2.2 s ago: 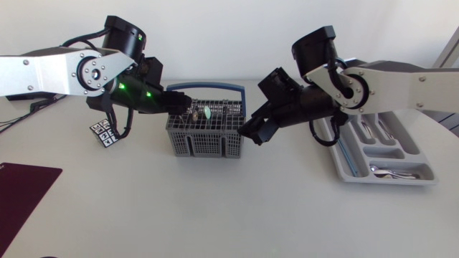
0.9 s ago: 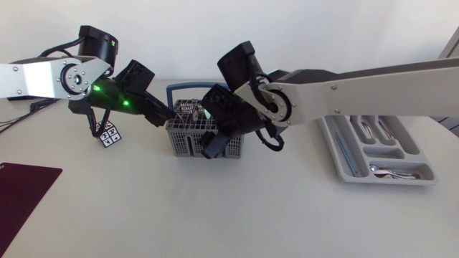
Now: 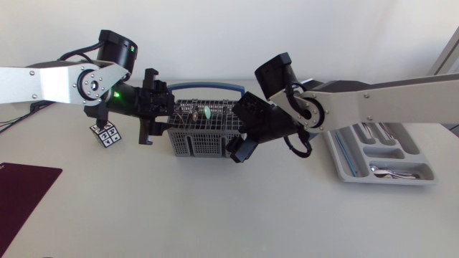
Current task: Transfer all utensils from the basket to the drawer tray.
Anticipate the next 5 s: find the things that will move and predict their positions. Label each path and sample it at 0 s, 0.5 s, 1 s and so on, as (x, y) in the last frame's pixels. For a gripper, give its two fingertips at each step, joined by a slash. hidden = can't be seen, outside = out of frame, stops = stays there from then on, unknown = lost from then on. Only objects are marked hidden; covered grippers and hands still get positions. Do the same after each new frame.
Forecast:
metal teaspoon: (184, 125) (184, 125) (184, 125) (184, 121) (185, 115) (185, 110) (184, 105) (184, 98) (195, 102) (226, 123) (241, 135)
robot's left gripper: (176, 102)/(173, 124) (184, 107)/(178, 127) (186, 105)/(180, 125) (185, 101)/(179, 122) (184, 83)/(177, 106) (183, 84)/(176, 107) (182, 76)/(174, 101) (182, 66)/(174, 91) (184, 69)/(187, 95) (217, 105)/(217, 105) (223, 120)/(223, 120)
robot's right gripper: (226, 150)/(241, 132) (230, 148)/(245, 131) (232, 153)/(247, 135) (235, 154)/(249, 136) (237, 153)/(252, 135) (237, 152)/(252, 133) (238, 151)/(253, 132) (239, 151)/(254, 132) (239, 147)/(255, 126) (229, 151)/(246, 126) (234, 141)/(243, 128)

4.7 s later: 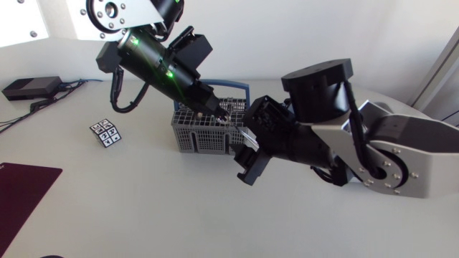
metal teaspoon: (239, 132) (243, 137) (245, 138) (267, 143) (289, 147) (315, 152) (353, 161) (391, 169) stops
robot's left gripper: (221, 113)/(221, 113) (223, 122)/(223, 122) (225, 123)/(225, 123) (225, 125)/(225, 125) (224, 107)/(224, 107) (212, 98)/(212, 98) (207, 103)/(207, 103) (202, 106)/(202, 106) (195, 102)/(195, 102) (191, 104)/(191, 104) (176, 117)/(176, 117)
robot's right gripper: (230, 148)/(246, 125) (235, 138)/(242, 127) (236, 137)/(239, 132) (238, 142)/(238, 141) (255, 146)/(255, 146) (309, 155)/(309, 155) (361, 166)/(362, 166) (387, 171)/(387, 170) (393, 176)/(394, 163) (359, 161)/(365, 139) (259, 129)/(274, 114)

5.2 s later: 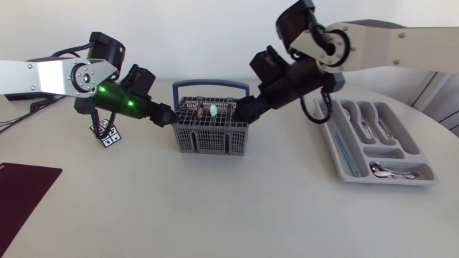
metal teaspoon: (201, 122) (201, 122) hidden hidden hidden hidden (199, 110) (199, 93) (258, 100) (336, 120) (391, 153)
robot's left gripper: (173, 116)/(173, 116) (175, 118)/(175, 118) (176, 118)/(176, 118) (176, 122)/(176, 122) (178, 123)/(178, 123) (179, 124)/(179, 124) (180, 125)/(180, 125) (182, 126)/(182, 126) (181, 126)/(181, 126) (199, 126)/(199, 126) (206, 124)/(206, 124)
robot's right gripper: (231, 121)/(250, 111) (199, 116)/(217, 112) (193, 119)/(207, 116) (194, 118)/(203, 117) (195, 117)/(197, 117) (195, 116)/(195, 116) (191, 103)/(191, 103) (193, 85)/(193, 85) (227, 63)/(227, 63) (332, 111)/(332, 111) (393, 153)/(393, 153)

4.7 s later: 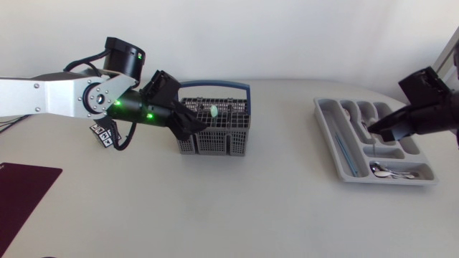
metal teaspoon: (373, 140) (404, 162) (395, 173) (402, 174) stops
mint green plastic spoon: (214, 120) (214, 120) (214, 120) (214, 120) hidden hidden hidden hidden (210, 103) (208, 100) (220, 116)
robot's left gripper: (203, 120)/(203, 120) (207, 121)/(207, 121) (212, 118)/(212, 118) (210, 109)/(210, 109) (217, 112)/(217, 112) (220, 106)/(220, 106) (219, 110)/(219, 110) (219, 105)/(219, 105) (210, 88)/(211, 88) (206, 82)/(207, 82) (212, 84)/(213, 84)
robot's right gripper: (367, 132)/(367, 132) (398, 158)/(398, 158) (390, 176)/(402, 168) (380, 168)/(403, 153) (374, 164)/(399, 152) (373, 163)/(398, 150) (371, 161)/(396, 148) (369, 158)/(394, 144) (366, 152)/(392, 138) (360, 145)/(387, 129) (340, 153)/(363, 132)

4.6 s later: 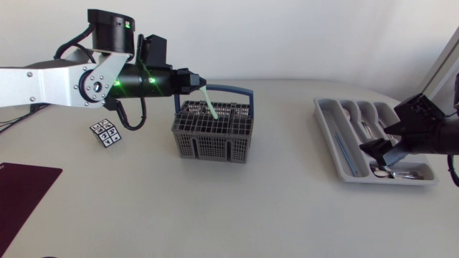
mint green plastic spoon: (208, 100) (224, 120) (239, 140) (255, 160) (255, 163) (256, 166) (267, 167) (316, 154) (385, 149) (401, 161) (400, 172)
robot's left gripper: (206, 81)/(207, 81) (218, 89)/(219, 89) (240, 118)/(241, 118) (259, 142)/(260, 143) (263, 149)/(263, 150) (263, 150)/(263, 151) (257, 141)/(257, 142) (232, 118)/(233, 119) (209, 102)/(210, 103) (188, 108)/(189, 109) (175, 109)/(175, 110)
robot's right gripper: (357, 149)/(383, 133) (329, 155)/(349, 133) (279, 171)/(290, 141) (254, 179)/(261, 154) (251, 172)/(254, 162) (249, 172)/(249, 171) (253, 174)/(253, 174) (312, 158)/(312, 158) (394, 147)/(394, 147) (399, 169)/(403, 164) (383, 167)/(405, 143)

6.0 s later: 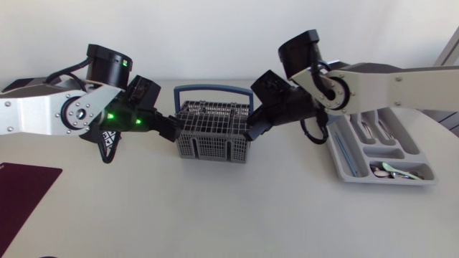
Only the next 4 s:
robot's left gripper: (173, 120)/(174, 120) (181, 135)/(181, 135) (179, 132)/(180, 132) (177, 127)/(178, 127) (164, 107)/(165, 107) (144, 102)/(145, 102) (123, 102)/(124, 102) (94, 108)/(95, 109) (80, 132)/(81, 132)
robot's right gripper: (246, 124)/(249, 121) (245, 129)/(246, 128) (246, 130)/(246, 130) (243, 131)/(253, 122) (249, 125)/(271, 107) (301, 116)/(331, 101) (345, 120)/(384, 107) (364, 139)/(408, 128) (367, 150)/(412, 143)

